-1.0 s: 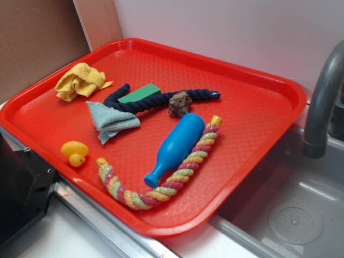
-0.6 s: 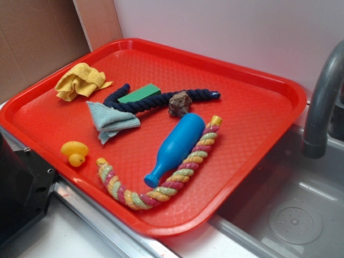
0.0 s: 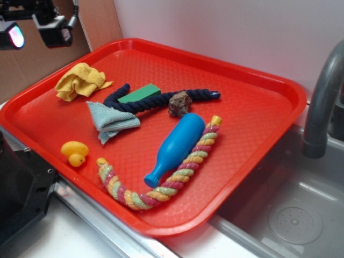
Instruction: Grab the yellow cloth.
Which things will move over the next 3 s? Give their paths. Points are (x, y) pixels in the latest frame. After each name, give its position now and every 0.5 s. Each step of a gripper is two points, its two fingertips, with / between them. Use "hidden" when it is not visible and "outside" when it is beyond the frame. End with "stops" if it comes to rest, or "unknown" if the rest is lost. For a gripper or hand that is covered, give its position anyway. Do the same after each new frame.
robot's right gripper: (22, 49)/(62, 48) (55, 66)/(88, 71) (75, 77)/(102, 86) (81, 90)/(94, 97) (65, 90)/(84, 101) (62, 87)/(88, 102) (67, 85)/(97, 94)

